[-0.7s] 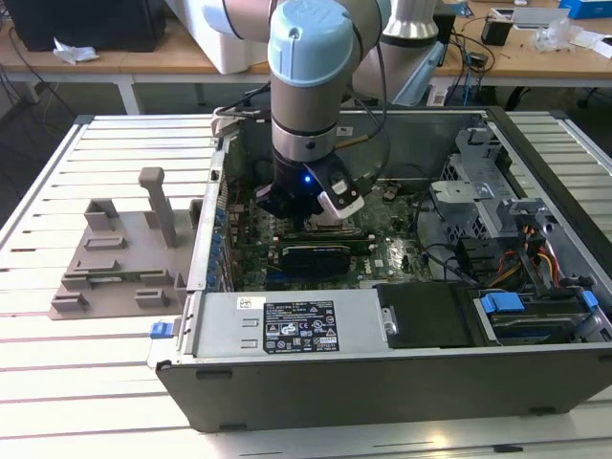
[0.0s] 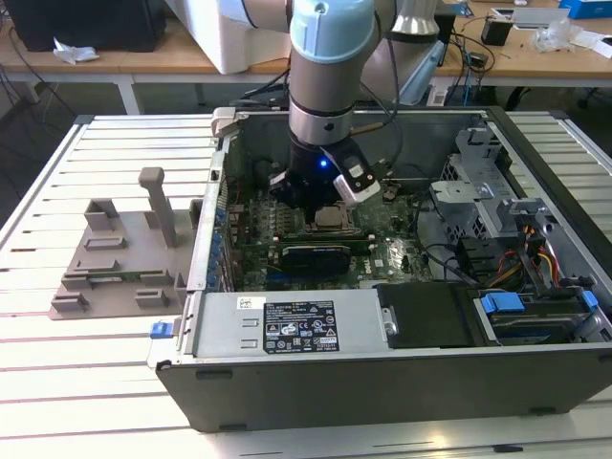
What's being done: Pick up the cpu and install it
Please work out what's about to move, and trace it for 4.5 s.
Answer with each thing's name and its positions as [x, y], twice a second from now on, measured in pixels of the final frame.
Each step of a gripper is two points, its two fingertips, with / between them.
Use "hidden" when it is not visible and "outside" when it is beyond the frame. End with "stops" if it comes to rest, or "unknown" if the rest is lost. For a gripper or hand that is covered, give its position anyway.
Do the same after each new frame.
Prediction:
black robot gripper: [308, 223]/[313, 223] [311, 222]/[316, 222] [313, 219]/[318, 219] [313, 214]/[318, 214] [314, 208]/[319, 208] [315, 201]/[321, 201] [315, 197]/[321, 197] [315, 191]/[320, 191] [315, 186]/[321, 186] [316, 183]/[321, 183]

